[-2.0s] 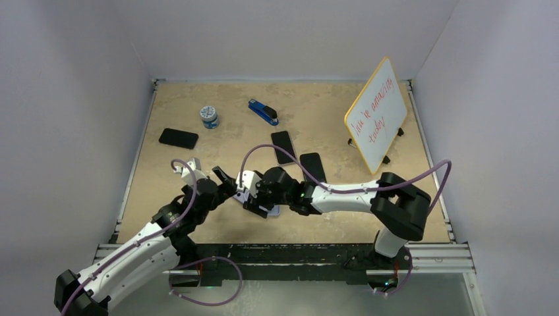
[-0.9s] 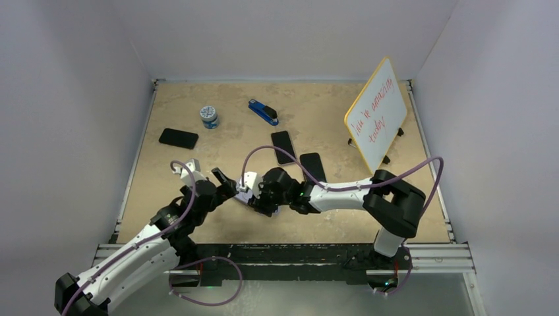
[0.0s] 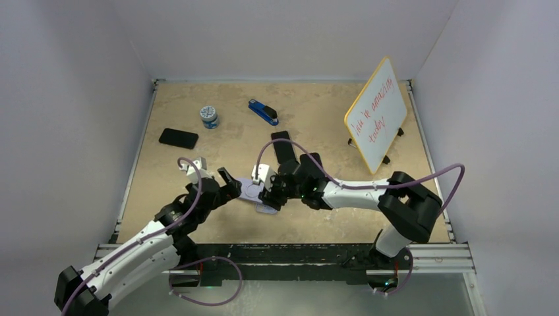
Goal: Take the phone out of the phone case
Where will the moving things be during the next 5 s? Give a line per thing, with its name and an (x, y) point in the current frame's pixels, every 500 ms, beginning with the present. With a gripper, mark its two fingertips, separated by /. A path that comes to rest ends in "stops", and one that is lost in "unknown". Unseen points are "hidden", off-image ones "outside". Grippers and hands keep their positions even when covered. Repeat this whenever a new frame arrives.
black smartphone: (255, 192) (253, 191) (253, 191) (253, 190) (251, 186) (250, 181) (251, 180) (250, 179) (247, 178) (242, 172) (241, 169)
lavender phone case: (255, 192) (253, 191) (253, 191) (253, 190) (251, 186) (250, 180) (251, 180) (250, 179) (247, 178) (242, 172) (241, 169)
robot's left gripper: (217, 192)/(239, 182) (212, 192)/(234, 182) (212, 192)/(234, 182) (213, 192)/(235, 182) (216, 192)/(238, 182) (223, 186)/(245, 178) (227, 184)/(243, 172) (233, 197)/(243, 181) (240, 190)/(248, 177) (243, 173)/(245, 169) (243, 168)/(244, 167)
robot's right gripper: (263, 201)/(267, 188) (268, 201)/(269, 186) (270, 204)/(268, 190) (268, 203)/(266, 191) (261, 198)/(261, 193) (258, 184)/(259, 181) (257, 177)/(258, 177) (263, 175)/(264, 176) (261, 177)/(262, 177) (260, 174)/(261, 174) (261, 183)/(263, 183)

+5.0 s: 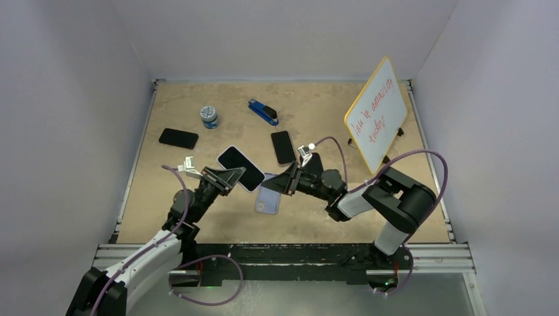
black smartphone: (241, 168) (240, 165) (238, 159) (238, 155) (237, 154) (243, 156) (250, 159) (255, 163) stops
lavender phone case: (241, 168) (240, 165) (238, 159) (238, 155) (237, 154) (243, 156) (250, 159) (255, 163) stops
robot's left gripper: (243, 168)/(244, 167) (243, 165)/(244, 164) (241, 158)/(241, 157) (241, 155)/(241, 154) (241, 154)/(240, 153) (246, 155)/(246, 154) (253, 159)/(253, 158) (257, 163)/(257, 163) (259, 166)/(259, 166) stops
robot's right gripper: (261, 183)/(263, 183) (257, 184)/(258, 181) (256, 179)/(260, 174) (250, 177)/(254, 173) (246, 177)/(248, 174) (247, 185)/(248, 180) (255, 190)/(256, 183) (257, 194)/(259, 183) (258, 196)/(258, 187) stops

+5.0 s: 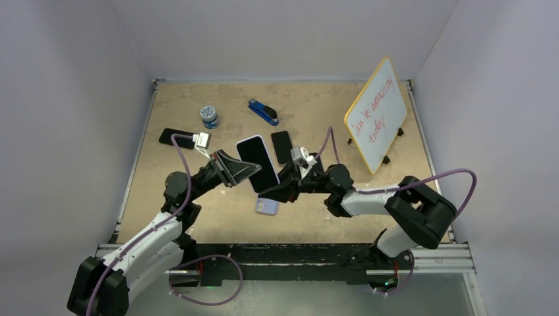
robot's right gripper: (258, 192)/(258, 188) (260, 193)/(260, 188) (264, 193)/(264, 181) (268, 196)/(267, 185) (268, 194)/(267, 189) (266, 195)/(265, 191) (264, 191)/(263, 189) (264, 184)/(264, 182) (267, 180)/(267, 178) stops

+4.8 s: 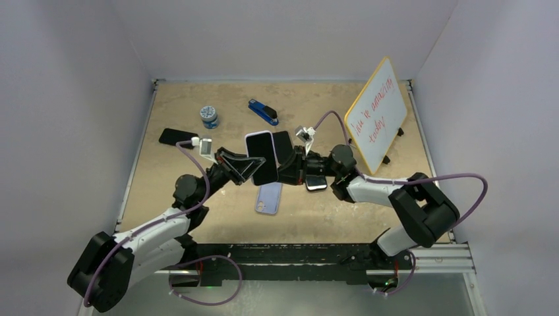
black smartphone: (262, 158) (261, 161) (253, 166) (251, 161) (251, 162) (250, 162) (250, 162) (250, 163) (250, 162) (251, 162) hidden
lavender phone case: (262, 158) (261, 161) (254, 165) (253, 160) (253, 160) (253, 161) (253, 161) (254, 161) (253, 161) (253, 163) (252, 166)
robot's left gripper: (266, 161)/(268, 162) (261, 168)/(269, 168) (241, 177)/(259, 175) (235, 186)/(256, 186) (242, 176)/(261, 180) (247, 169)/(263, 175) (247, 170)/(261, 175) (243, 164)/(254, 167) (244, 161)/(253, 164) (241, 165)/(244, 166) (238, 164)/(240, 165)

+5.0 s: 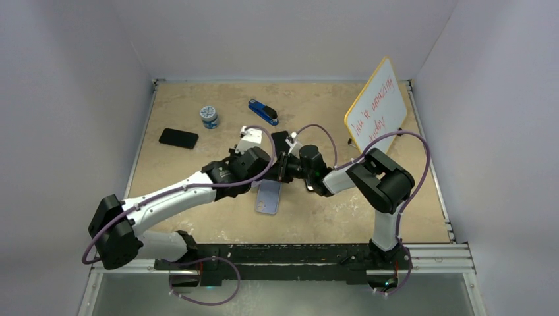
lavender phone case: (252, 167) (251, 168) (250, 168) (252, 168) (252, 165) (250, 169) (247, 178) (244, 186) (241, 195) stops
robot's left gripper: (237, 163)/(240, 164) (198, 148)/(200, 148) (182, 148)/(184, 149) (172, 151)/(174, 152) (169, 152)/(181, 158) (174, 151)/(192, 158) (172, 153)/(192, 156) (182, 141)/(205, 140) (186, 131)/(210, 131) (185, 131)/(210, 131) (180, 131)/(205, 129)
robot's right gripper: (262, 176)/(263, 176) (262, 178)/(263, 178) (262, 179)/(264, 179) (263, 179)/(264, 179) (264, 178)/(265, 178) (262, 180)/(263, 180) (259, 181)/(261, 181) (255, 190)/(257, 190) (245, 210)/(248, 211) (233, 206)/(248, 207) (238, 197)/(254, 194)

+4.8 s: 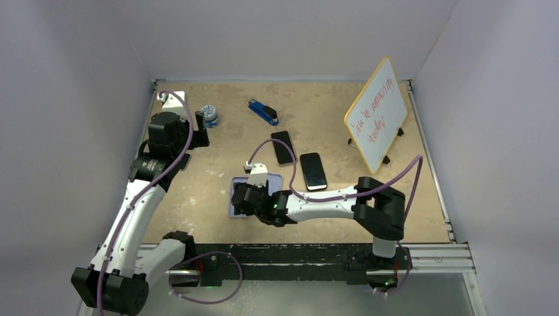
lavender phone case: (240, 197) (240, 197) (247, 195) (256, 193) (264, 191) stops
lavender phone case: (269, 194) (269, 194) (274, 194) (280, 195) (286, 196) stops
black smartphone: (283, 148) (283, 148) (283, 148) (283, 148) (283, 148) (283, 148) (284, 148) (285, 148) (285, 148) (283, 148) (270, 150)
robot's left gripper: (180, 131)/(205, 129) (180, 131)/(205, 129) (182, 132)/(207, 131) (185, 132)/(209, 131) (188, 132)/(212, 132) (192, 133)/(216, 133) (202, 137)/(224, 138) (203, 138)/(225, 139) (208, 144)/(229, 145) (228, 157)/(245, 154) (235, 155)/(249, 149)
robot's right gripper: (237, 201)/(253, 199) (233, 194)/(248, 191) (247, 192)/(262, 189) (260, 182)/(278, 176) (273, 151)/(295, 145) (272, 152)/(292, 145) (274, 153)/(294, 146) (276, 152)/(297, 145) (278, 155)/(299, 148) (278, 156)/(295, 150) (263, 158)/(279, 152)

